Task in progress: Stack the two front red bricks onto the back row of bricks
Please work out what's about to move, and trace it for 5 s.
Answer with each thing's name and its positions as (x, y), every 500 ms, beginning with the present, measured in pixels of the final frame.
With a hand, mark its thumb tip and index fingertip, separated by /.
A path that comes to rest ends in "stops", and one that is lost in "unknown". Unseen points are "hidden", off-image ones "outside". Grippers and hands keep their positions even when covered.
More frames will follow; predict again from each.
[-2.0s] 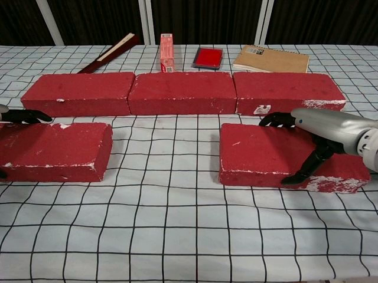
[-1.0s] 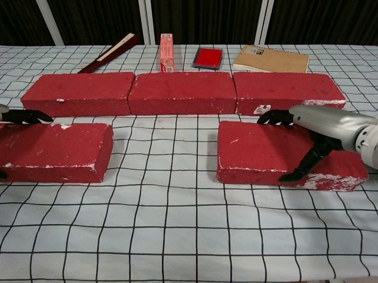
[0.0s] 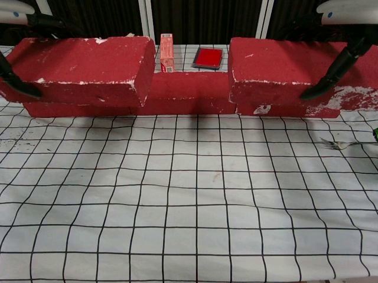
red brick with small chips: (76, 71) (95, 58) (105, 54) (106, 59) (115, 65) (124, 68) (124, 68) (121, 72) (123, 73) (125, 74) (126, 75)
red brick with white scuffed corner: (308, 74) (302, 58) (278, 58) (261, 62) (255, 63) (250, 65) (241, 68) (236, 70) (236, 72) (238, 74) (239, 75)
left robot hand: (41, 95)/(83, 34) (69, 79)/(101, 27) (82, 73)/(110, 26) (84, 78)/(110, 31) (93, 84)/(120, 40) (103, 86)/(129, 43) (103, 85)/(129, 43) (101, 87)/(126, 47) (104, 88)/(128, 48) (106, 90)/(131, 50) (108, 91)/(131, 52)
right robot hand: (300, 97)/(276, 39) (292, 75)/(269, 29) (269, 72)/(254, 31) (253, 76)/(242, 35) (247, 78)/(236, 37) (242, 80)/(230, 39) (234, 83)/(221, 42) (229, 86)/(214, 46) (229, 87)/(214, 48) (230, 88)/(216, 50) (232, 90)/(217, 52)

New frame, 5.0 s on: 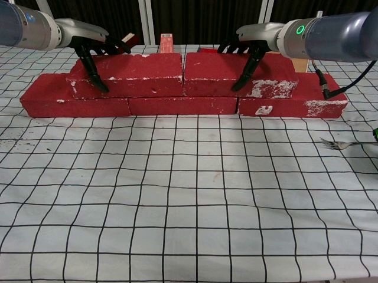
left robot hand: (108, 91)/(131, 52) (108, 91)/(131, 52) (106, 93)/(131, 53) (108, 93)/(132, 53) (109, 91)/(133, 52) (109, 90)/(133, 51) (108, 89)/(132, 50) (107, 89)/(131, 49) (108, 87)/(131, 47) (108, 83)/(131, 42) (108, 78)/(130, 33)
right robot hand: (232, 90)/(217, 52) (232, 90)/(217, 52) (231, 90)/(217, 52) (232, 90)/(218, 53) (232, 90)/(218, 53) (230, 91)/(215, 51) (228, 91)/(213, 49) (228, 91)/(212, 48) (229, 91)/(213, 47) (229, 89)/(212, 45) (232, 69)/(219, 16)

